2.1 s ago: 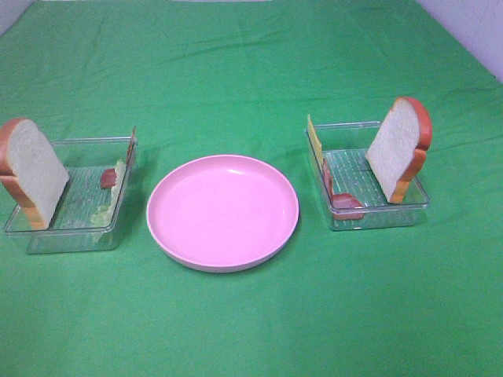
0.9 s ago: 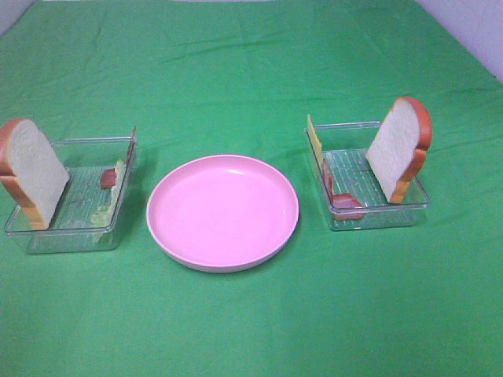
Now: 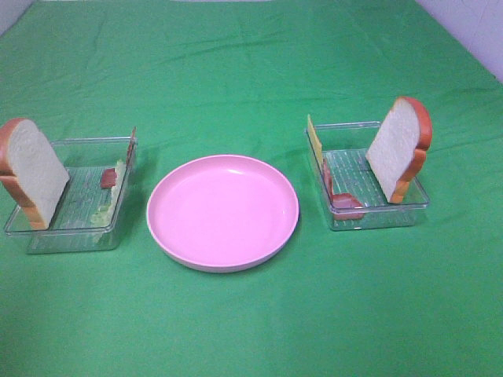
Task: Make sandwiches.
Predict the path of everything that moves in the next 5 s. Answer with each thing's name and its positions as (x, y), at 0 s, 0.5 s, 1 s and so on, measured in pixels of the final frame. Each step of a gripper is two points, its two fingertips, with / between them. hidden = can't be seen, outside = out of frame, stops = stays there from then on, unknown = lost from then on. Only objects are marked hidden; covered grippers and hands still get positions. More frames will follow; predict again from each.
white bread slice: (31, 173) (31, 173) (31, 173) (32, 173) (32, 171) (55, 149) (118, 113) (183, 103) (224, 159) (234, 182) (239, 195)
left gripper: outside outside (0, 120)/(21, 118) (1, 155)/(46, 154) (3, 151)/(30, 151) (28, 128)/(50, 126) (87, 95)/(108, 87) (152, 87)/(172, 75) (200, 147)/(218, 136) (210, 169)/(228, 159) (215, 181)/(233, 172)

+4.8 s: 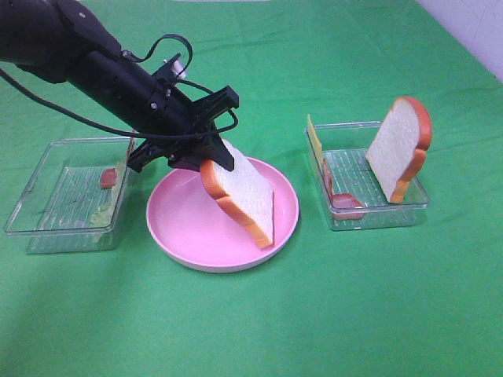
white bread slice: (238, 192) (240, 198) (229, 204) (224, 208) (219, 218) stops
pale green lettuce leaf: (111, 198) (111, 198) (111, 198) (111, 198) (111, 198) (111, 198) (111, 198) (111, 198) (111, 197) (114, 193) (138, 176)
left gripper: (215, 179)/(232, 170) (213, 185)/(235, 176) (182, 196)/(243, 181) (169, 188)/(222, 178) (120, 156)/(178, 156) (105, 148)/(161, 151) (81, 170)/(139, 173) (88, 187)/(137, 188) (107, 192)/(132, 193) (116, 184)/(126, 185) (138, 166)/(143, 166)

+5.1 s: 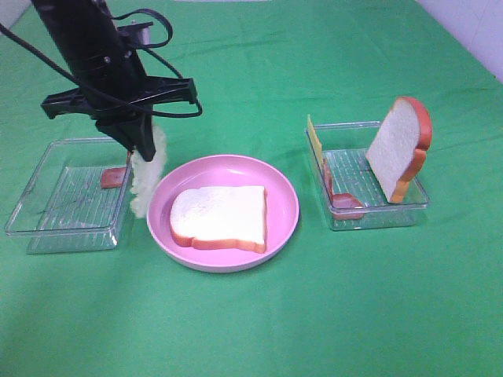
pale green lettuce leaf: (147, 170) (243, 162) (248, 202) (231, 206) (226, 210) stops
left gripper: (145, 160)/(151, 160) (237, 151)/(242, 150) (238, 191)/(243, 191) (211, 195)/(218, 195) (182, 192)/(229, 186) (158, 101)/(211, 99) (107, 81)/(159, 78) (101, 120)/(151, 120) (108, 151)/(157, 151) (122, 154)/(158, 153) (131, 144)/(151, 143)

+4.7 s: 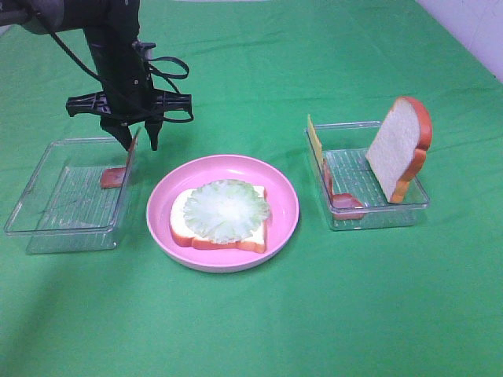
bacon strip: (123, 165) (126, 158) (131, 145) (210, 115) (249, 161) (253, 176) (246, 177) (227, 183) (214, 196) (211, 200) (211, 200)
left gripper: (129, 151)/(155, 150) (132, 137)/(147, 137) (136, 120)/(141, 121) (211, 88)/(217, 87) (247, 134)/(253, 134) (244, 149)/(250, 149) (228, 150)/(234, 150) (202, 162)/(215, 164) (174, 148)/(218, 153) (143, 56)/(195, 60) outside

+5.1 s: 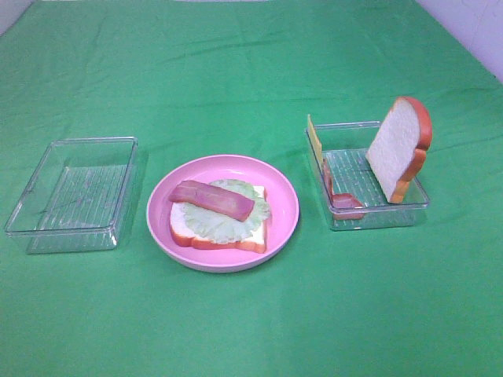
bacon strip: (338, 196) (338, 196) (338, 196) (338, 196) (338, 196) (338, 196) (338, 196) (338, 196) (339, 194) (343, 188) (317, 137)
right gripper: outside outside outside outside outside outside (315, 146)/(361, 144) (317, 166)/(357, 161) (321, 177)/(346, 173) (329, 168)/(338, 167) (313, 114)/(318, 115)

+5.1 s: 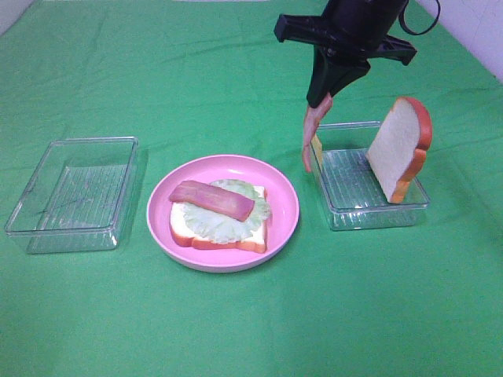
bacon strip: (313, 129) (248, 126) (152, 160) (181, 190) (212, 192) (217, 196) stops
yellow cheese slice: (315, 144) (315, 144) (315, 144) (315, 144) (315, 144) (315, 144) (315, 144) (315, 144) (315, 144) (318, 144) (296, 110)
right gripper: (310, 106)/(315, 107) (241, 100)/(246, 102) (143, 132)/(148, 135) (198, 169)/(203, 171) (235, 174)/(240, 174) (241, 177)/(278, 170) (276, 147)/(320, 141) (296, 134)/(336, 129) (304, 147)/(326, 143) (312, 146)/(318, 145) (296, 104)/(302, 104)

